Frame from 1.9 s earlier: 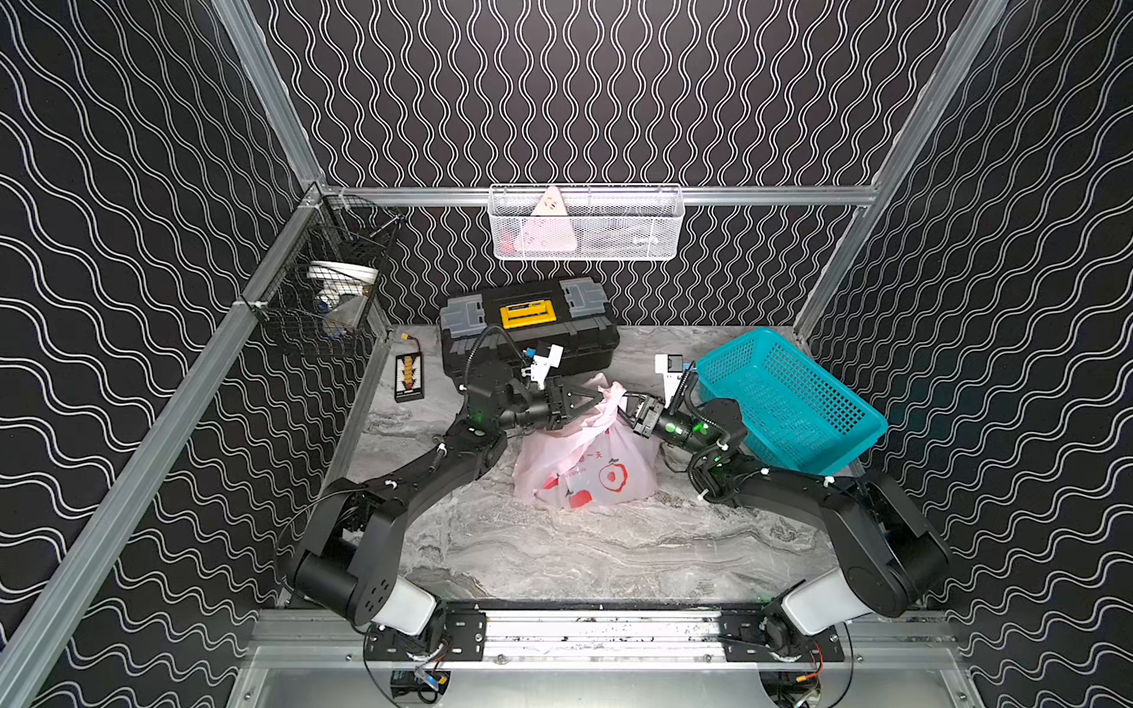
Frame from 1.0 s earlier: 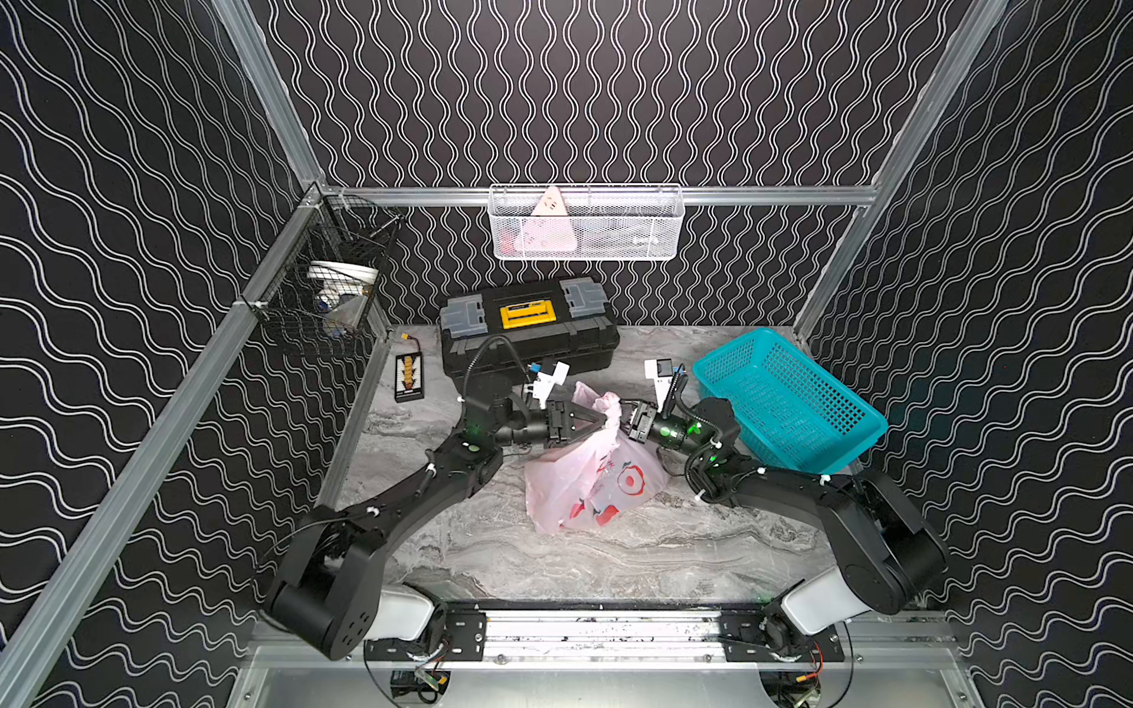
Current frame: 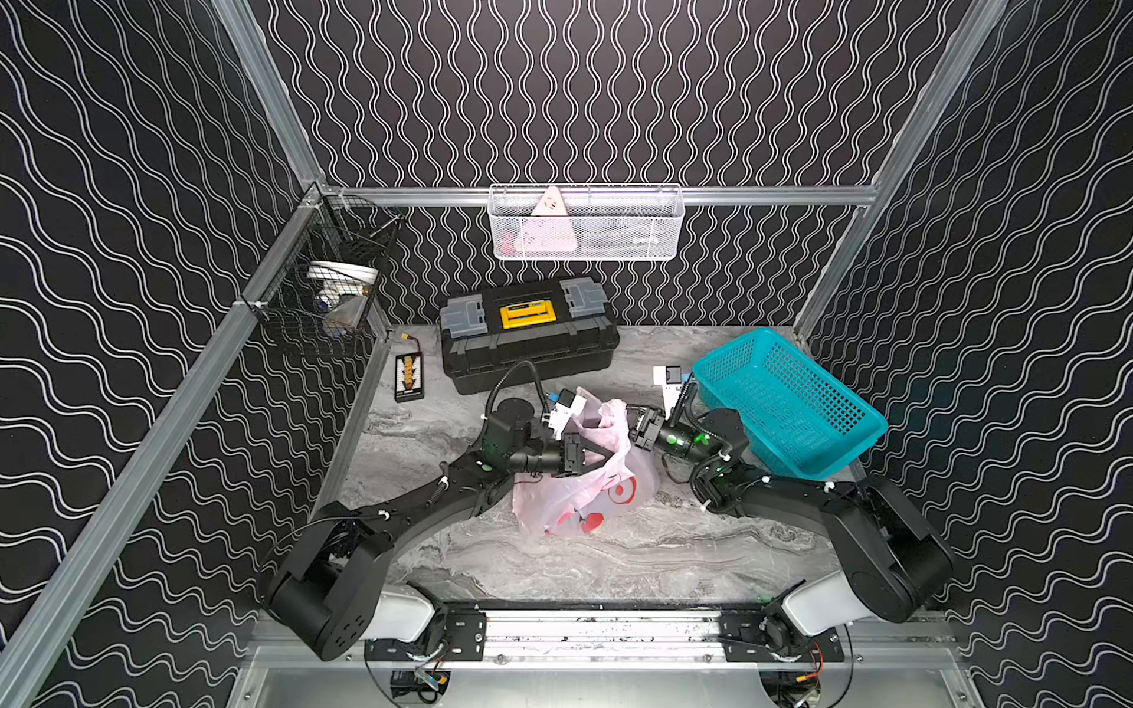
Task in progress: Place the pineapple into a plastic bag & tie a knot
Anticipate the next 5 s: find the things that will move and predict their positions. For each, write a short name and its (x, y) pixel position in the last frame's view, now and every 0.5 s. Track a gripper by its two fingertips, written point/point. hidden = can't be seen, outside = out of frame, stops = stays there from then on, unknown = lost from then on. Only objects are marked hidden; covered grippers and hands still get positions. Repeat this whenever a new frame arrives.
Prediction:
pink plastic bag: (584, 473) (584, 474) (583, 481) (576, 481) (559, 469) stops
robot's left gripper: (613, 458)/(615, 457) (592, 437)/(594, 437) (586, 434)/(587, 434) (588, 437)/(588, 437) (586, 455)/(586, 454) (564, 441)/(565, 440) (569, 416)/(572, 414) (570, 429)/(573, 428) (562, 412)/(568, 405) (570, 409)/(574, 402) (578, 415)/(582, 411)
robot's right gripper: (604, 407)/(605, 407) (596, 414)/(596, 414) (600, 433)/(601, 433) (580, 420)/(580, 420) (569, 394)/(569, 394) (574, 402)/(574, 402) (573, 402)/(573, 402) (573, 404)/(572, 404) stops

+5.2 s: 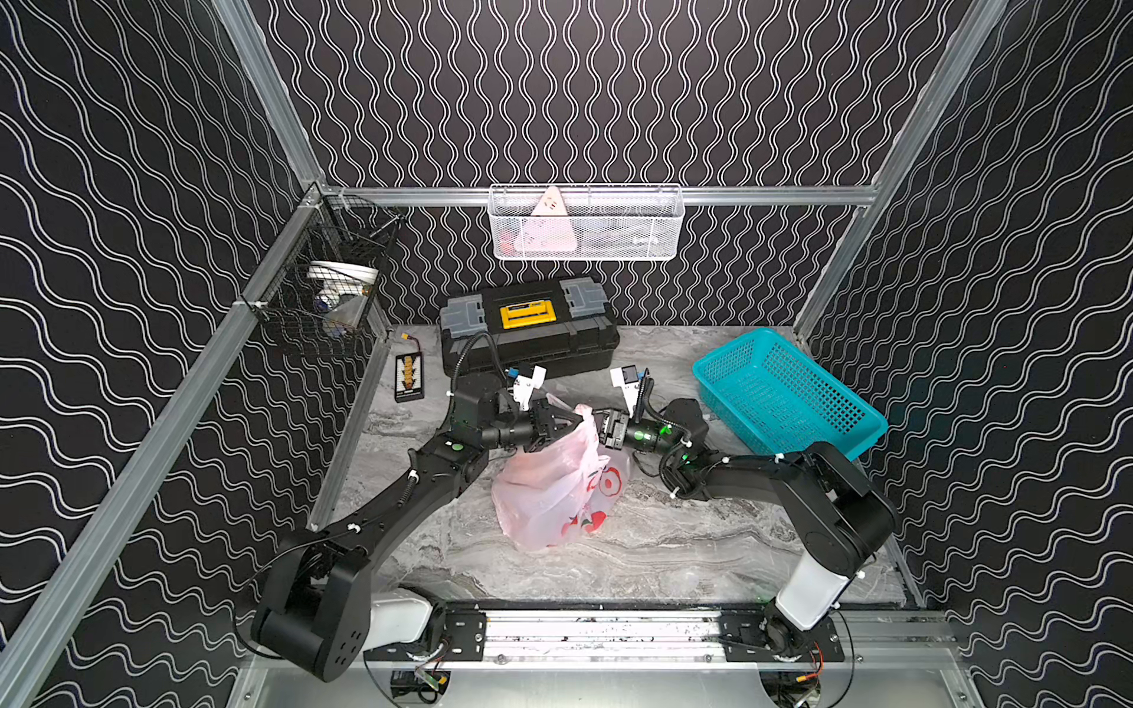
robot's left gripper: (583, 421)/(583, 420) (572, 424)/(572, 423) (565, 417)/(565, 416) (562, 425)/(562, 425) (562, 432)/(563, 431) (569, 434)/(569, 434) stops
robot's right gripper: (570, 417)/(570, 417) (589, 423)/(599, 419) (594, 436)/(604, 434) (575, 441)/(583, 437) (580, 443)/(590, 439) (578, 483)/(582, 480) (547, 470)/(552, 468) (593, 454)/(601, 451) (584, 465)/(592, 465) (568, 462)/(576, 462) (564, 460)/(564, 460)

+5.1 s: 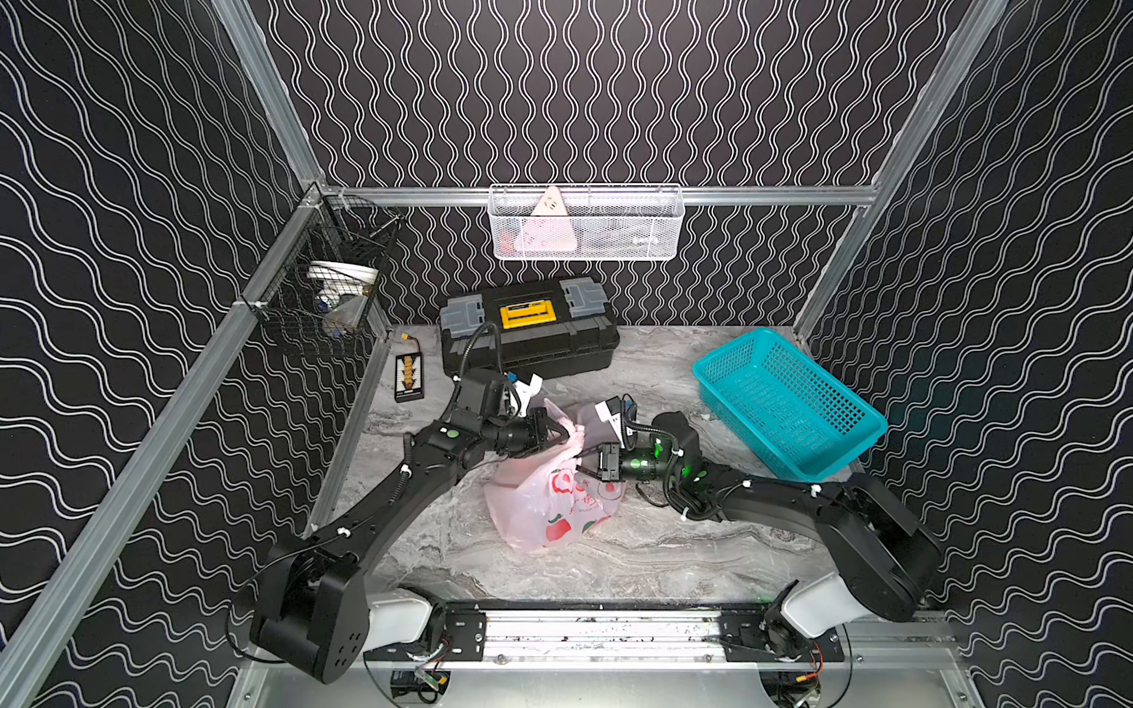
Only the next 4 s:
robot's left gripper: (568, 433)/(569, 433) (530, 398)/(531, 398) (507, 397)/(508, 397) (490, 392)/(491, 392) (486, 385)/(489, 384) (448, 356)/(493, 348) (440, 411)/(483, 404) (444, 439)/(485, 438) (450, 427)/(491, 429)
robot's right gripper: (566, 462)/(566, 462) (583, 484)/(583, 483) (602, 504)/(603, 503) (611, 502)/(611, 502) (614, 503)/(625, 502) (643, 408)/(684, 413) (727, 398)/(773, 408) (731, 430)/(774, 440) (736, 418)/(778, 430)

